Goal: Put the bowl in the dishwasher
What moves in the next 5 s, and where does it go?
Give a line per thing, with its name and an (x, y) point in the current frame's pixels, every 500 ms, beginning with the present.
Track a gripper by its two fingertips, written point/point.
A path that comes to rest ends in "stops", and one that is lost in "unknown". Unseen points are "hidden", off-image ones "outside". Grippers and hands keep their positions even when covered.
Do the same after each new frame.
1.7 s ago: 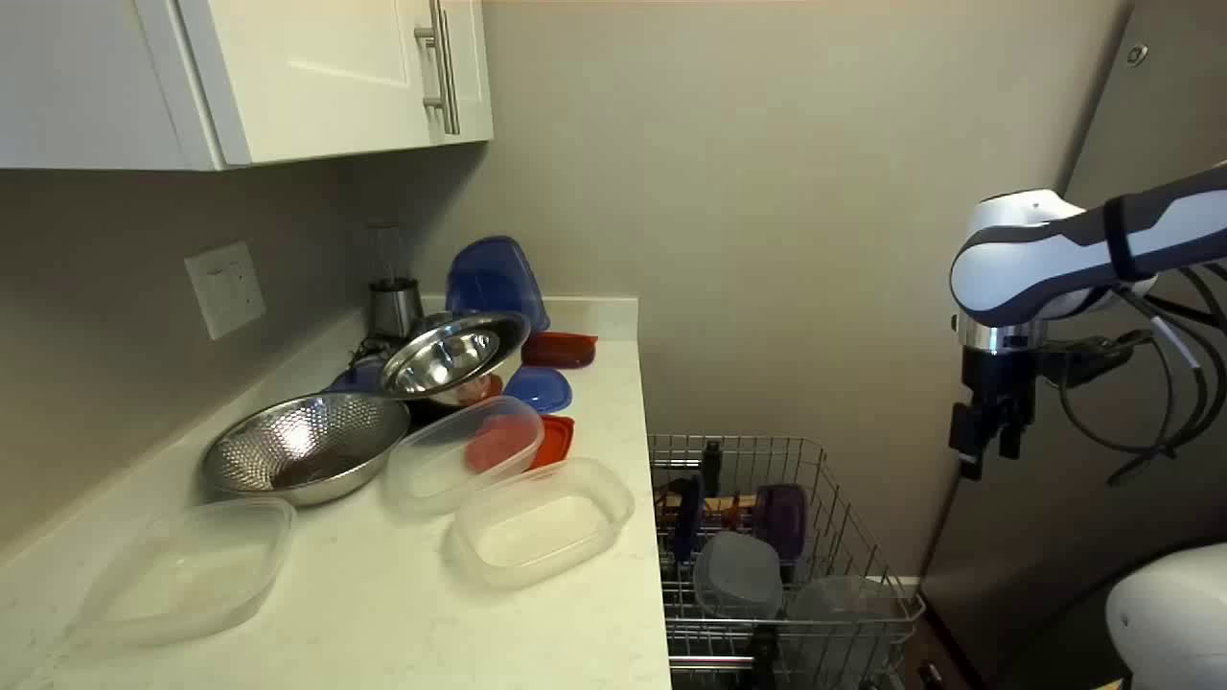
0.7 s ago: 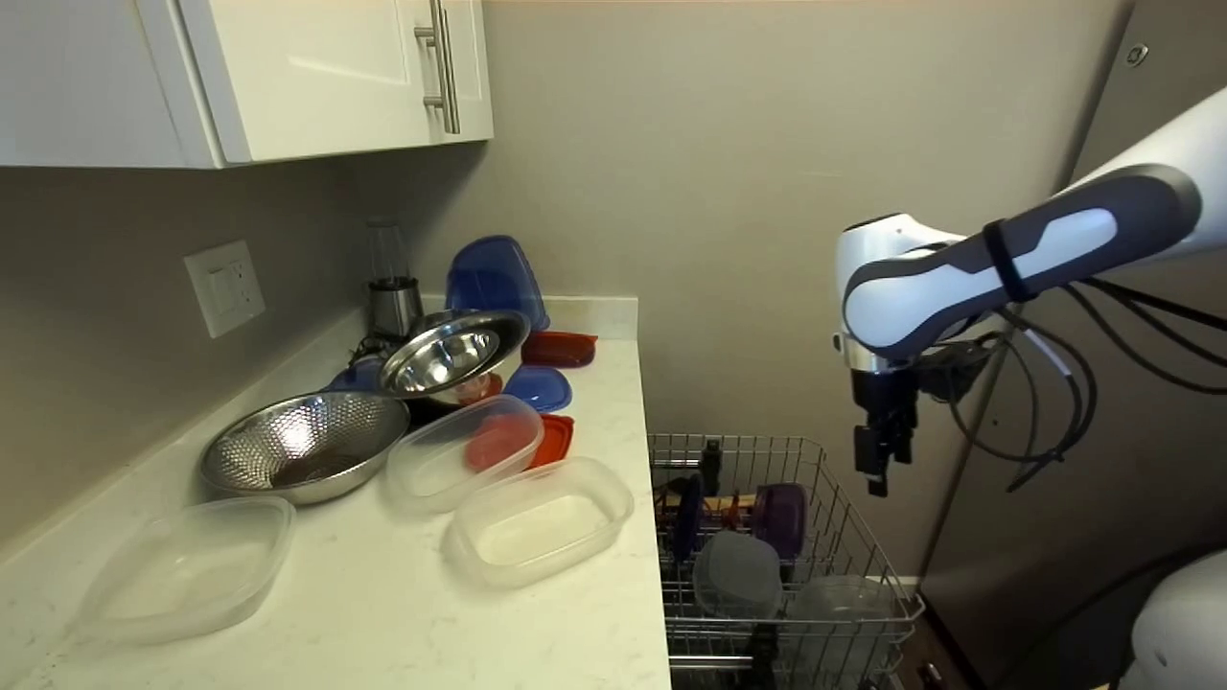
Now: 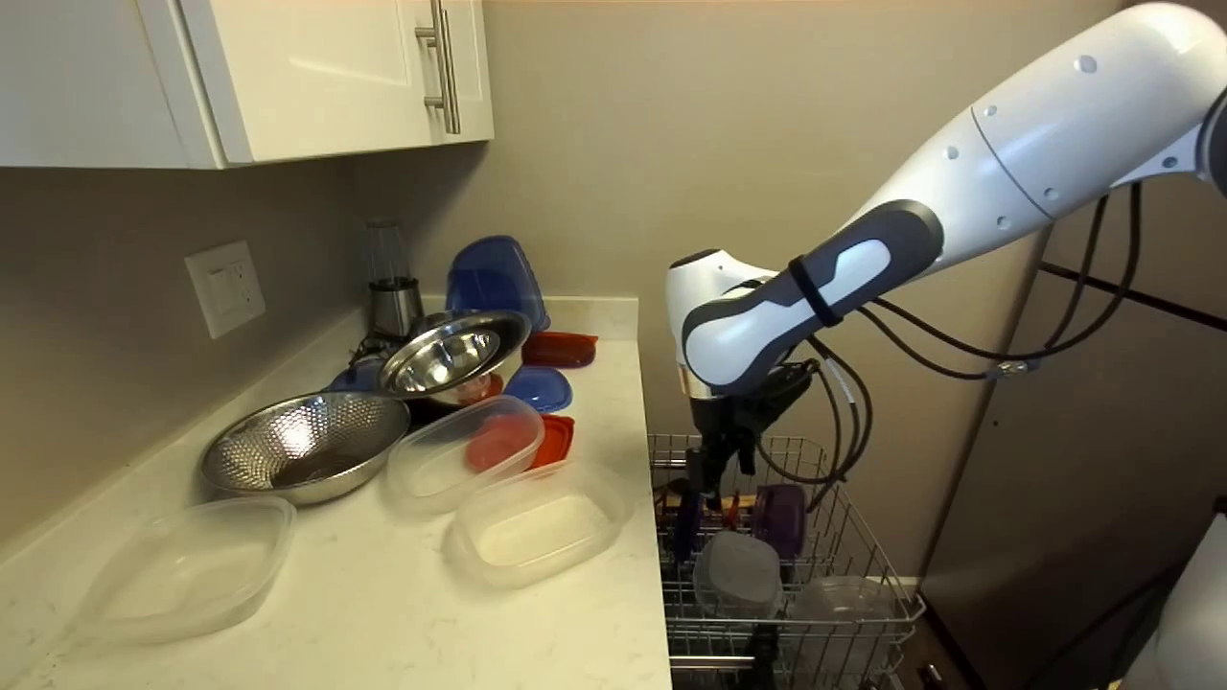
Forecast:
clear plastic bowl: (541, 523) (541, 523) (541, 523) (541, 523) (541, 523) (547, 518) (576, 494) (605, 470) (665, 436) (739, 411) (760, 458)
black robot gripper: (711, 508)/(748, 473) (652, 508)/(690, 481) (638, 482)/(685, 456) (628, 458)/(683, 434) (618, 490)/(665, 473) (615, 510)/(653, 499) (641, 479)/(665, 472) (667, 449)/(678, 446) (719, 408)/(726, 406) (782, 373)/(790, 371) (791, 412)/(798, 410)

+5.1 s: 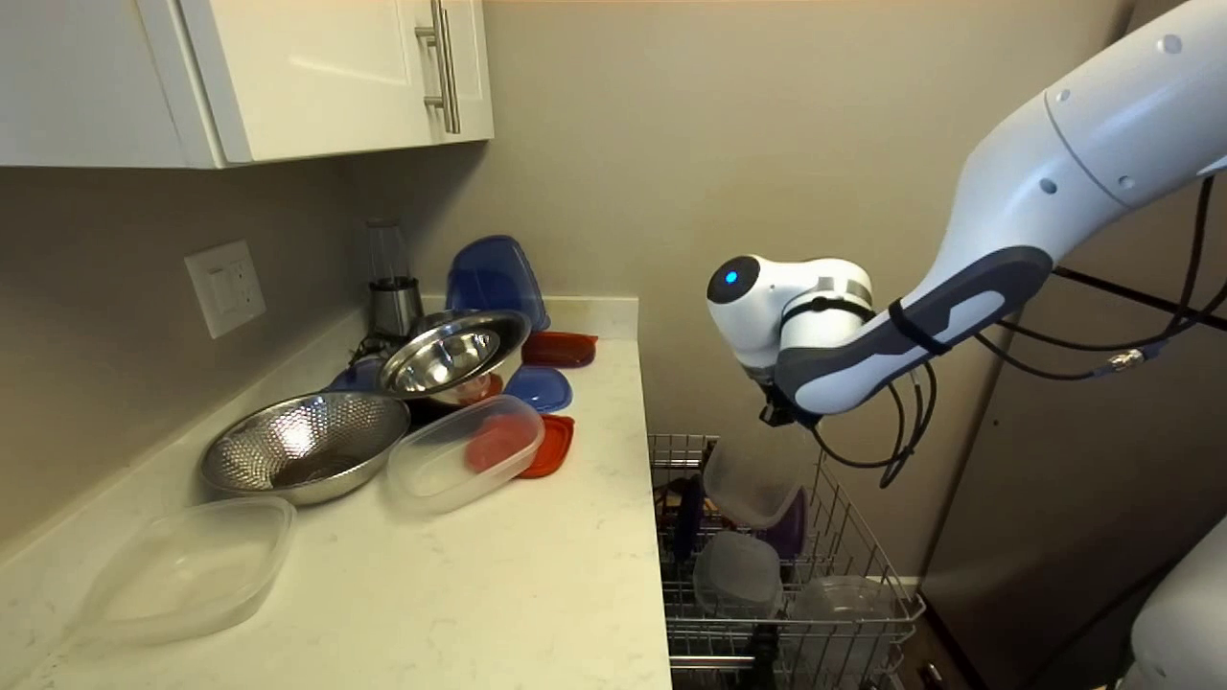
clear plastic bowl: (759, 473) (747, 489) (734, 506) (724, 514) (714, 521) (702, 545) (697, 551) (690, 552) (682, 545) stops
black robot gripper: (788, 427)/(796, 426) (770, 452)/(778, 450) (752, 476)/(760, 475) (739, 488)/(746, 487) (726, 495)/(734, 495) (709, 521)/(718, 521) (689, 543)/(720, 545) (682, 562)/(727, 554) (689, 554)/(733, 537) (698, 535)/(744, 517) (705, 519)/(755, 506)

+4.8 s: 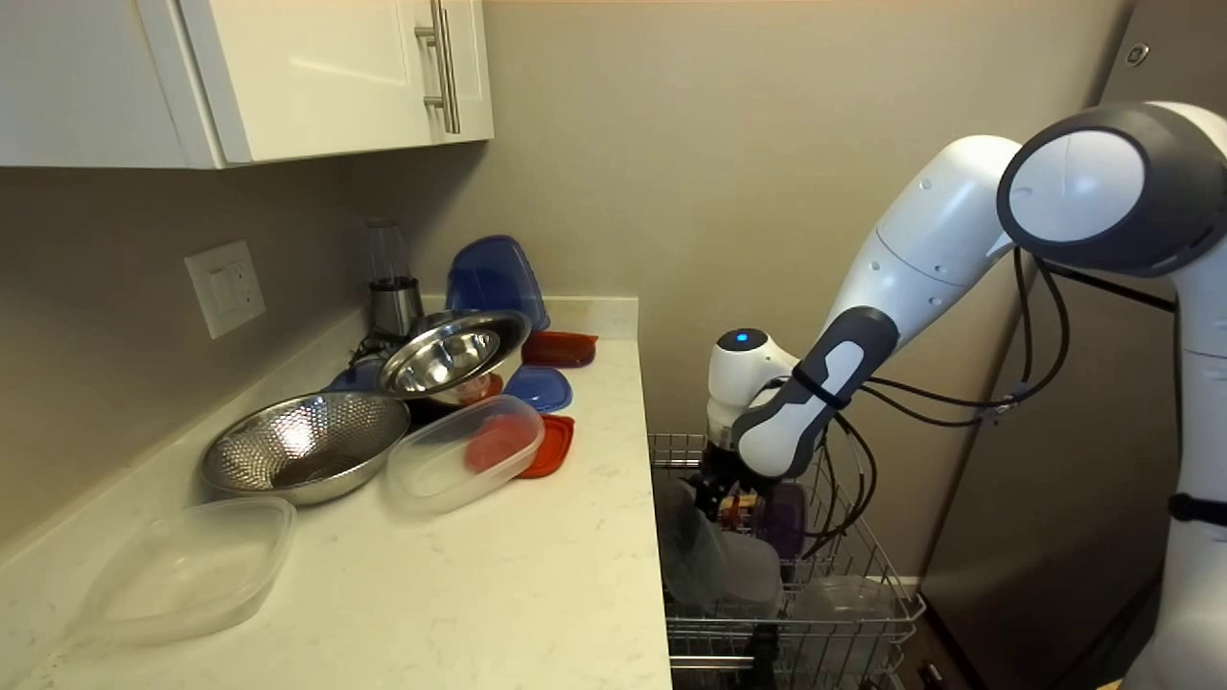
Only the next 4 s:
clear plastic bowl: (683, 544) (683, 545) (684, 546) (684, 546) (679, 552) (663, 571) (654, 586) stops
black robot gripper: (704, 521)/(754, 506) (708, 517)/(758, 505) (712, 512)/(763, 505) (713, 512)/(764, 509) (693, 533)/(734, 534) (674, 549)/(694, 550) (675, 556)/(684, 555) (679, 556)/(686, 554) (700, 534)/(719, 532)

